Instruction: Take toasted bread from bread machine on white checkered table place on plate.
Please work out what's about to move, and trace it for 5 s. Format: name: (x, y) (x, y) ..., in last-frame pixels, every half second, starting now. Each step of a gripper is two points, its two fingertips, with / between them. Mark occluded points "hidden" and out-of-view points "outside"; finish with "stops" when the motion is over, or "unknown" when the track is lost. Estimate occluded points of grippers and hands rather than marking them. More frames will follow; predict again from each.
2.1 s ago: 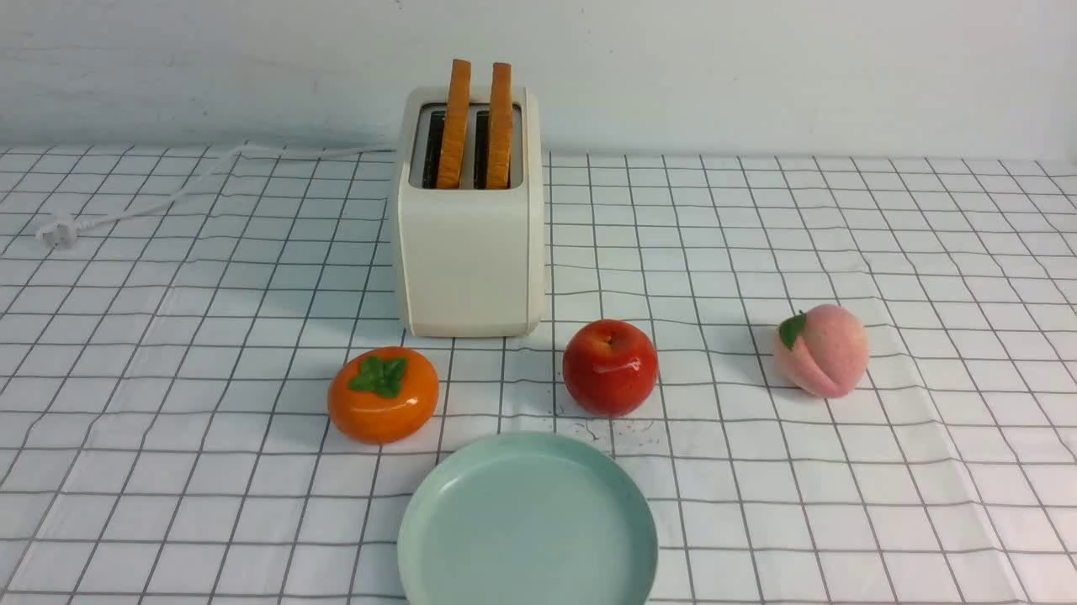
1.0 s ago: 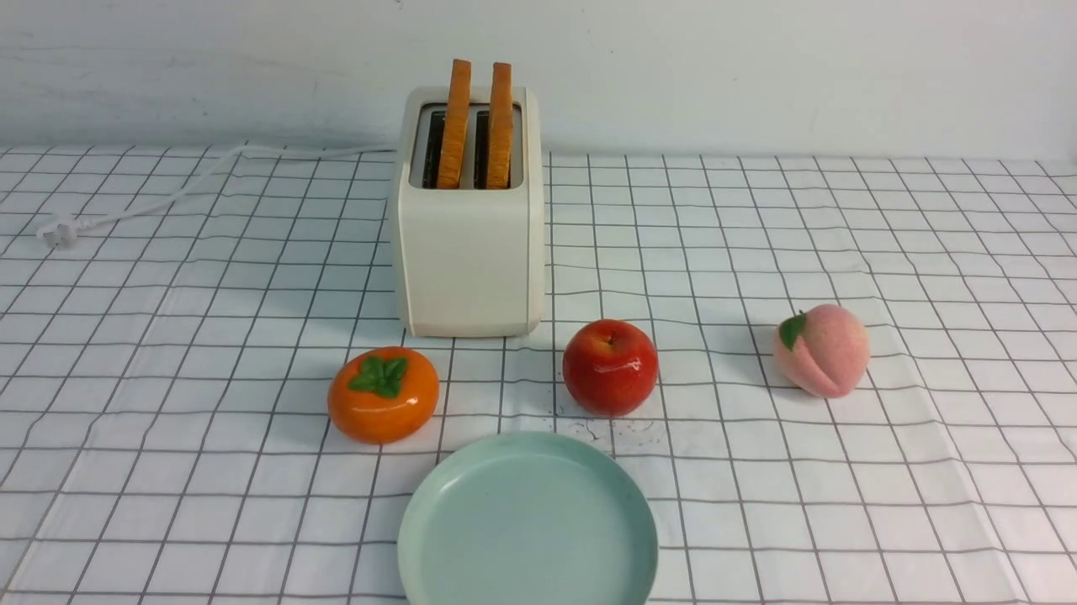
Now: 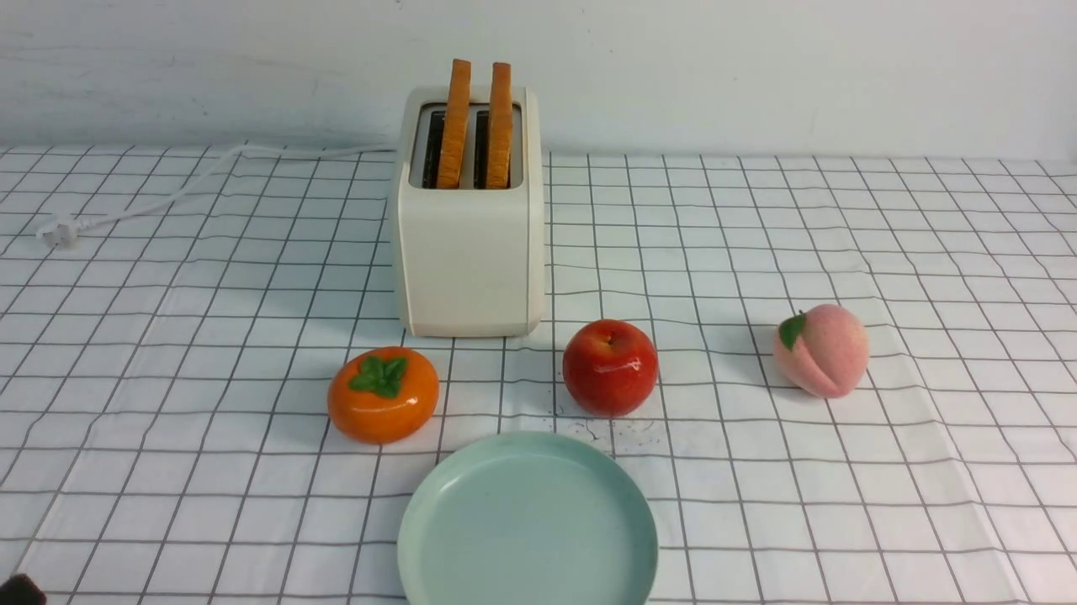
toasted bread slice: (453, 140) (453, 140) (453, 140) (453, 140) (453, 140) (453, 140) (453, 140) (453, 133) (453, 99) (468, 149) (507, 323)
robot's left gripper: outside/(24, 603) outside outside (194, 323)/(194, 323) (432, 163)/(438, 164) (452, 144)/(506, 152) (437, 133)/(484, 144) (451, 103)/(496, 115) (467, 111)/(480, 115) outside (445, 212)/(461, 210)

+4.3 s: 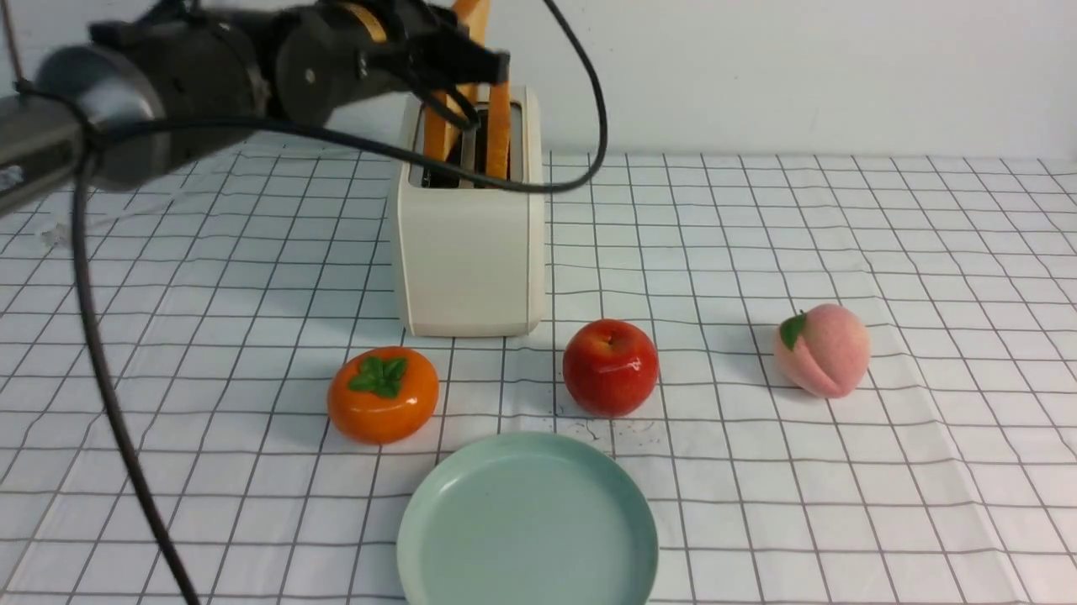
toasted bread slice: (453, 79) (492, 254) (530, 428) (547, 539) (535, 545) (530, 553) stops
toasted bread slice: (500, 141) (500, 141) (500, 141) (500, 141) (500, 141) (500, 141) (500, 141) (500, 141) (499, 141) (496, 138) (488, 49)
robot's left gripper: (456, 28)/(469, 32) (420, 14)/(437, 12) (510, 442)/(523, 440) (518, 488)/(530, 485) (461, 457)/(538, 456) (316, 240)/(317, 241) outside outside outside outside outside
robot's right gripper: outside outside outside outside outside (1065, 410)/(1066, 409) (797, 210)/(799, 210) (520, 119)/(557, 114) (481, 118)/(535, 113) (498, 128)/(516, 127) outside

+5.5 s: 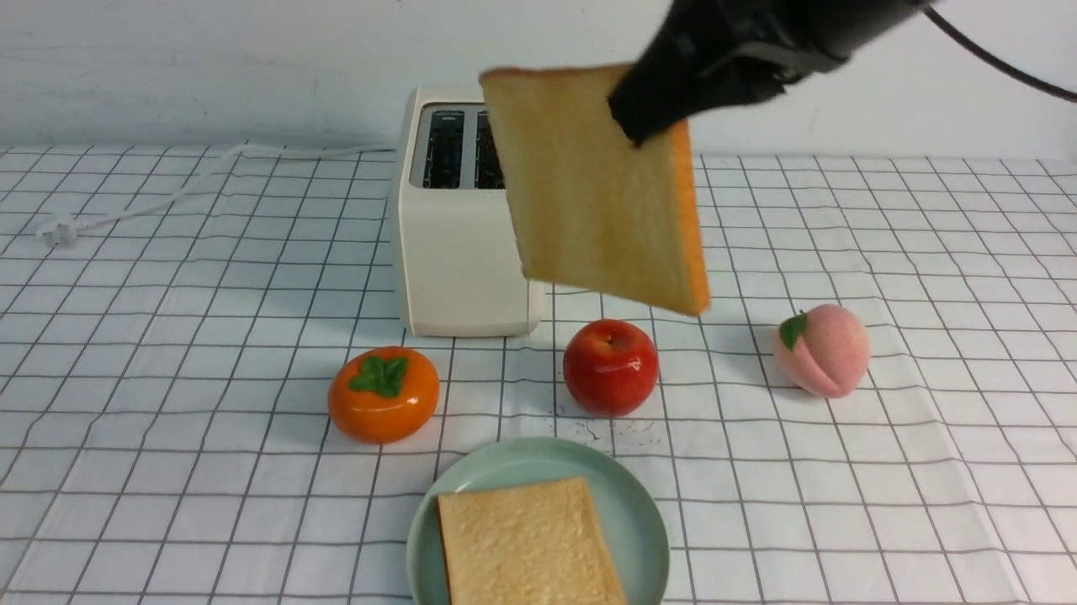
toasted bread slice: (596, 188) (570, 403) (500, 519) (513, 516) (530, 529) stops
robot's left gripper: outside outside outside outside outside outside (25, 586)/(25, 586) outside stops
robot's right gripper: (625, 112)/(638, 107) (589, 347)/(602, 345) (524, 458)/(535, 459) (550, 456)/(582, 455) (725, 393)/(756, 390) outside outside outside outside stops

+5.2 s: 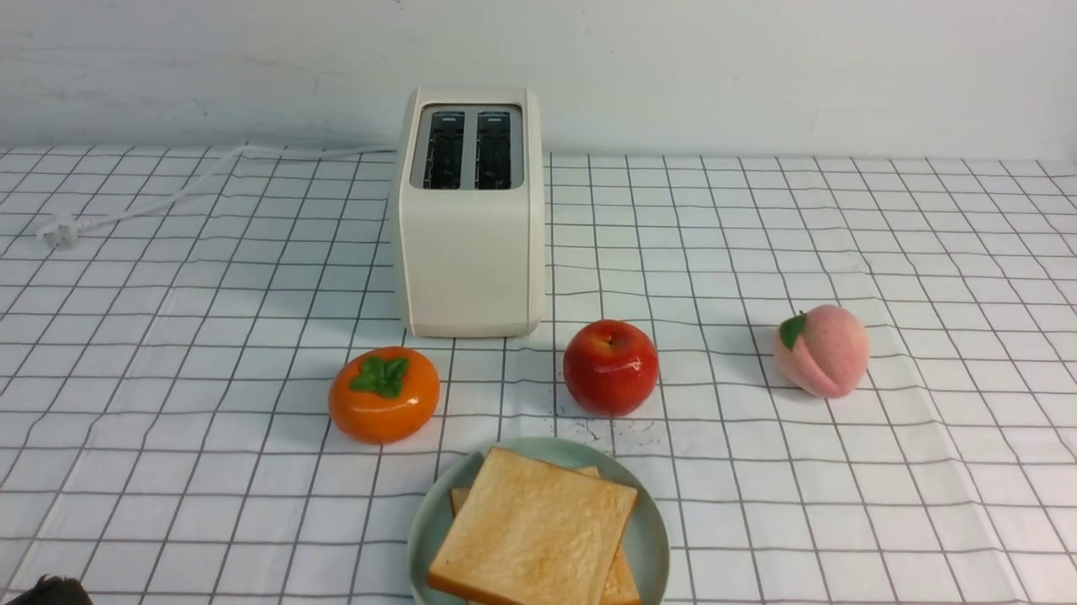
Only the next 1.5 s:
robot's left gripper: (62, 603)/(68, 603) outside stops

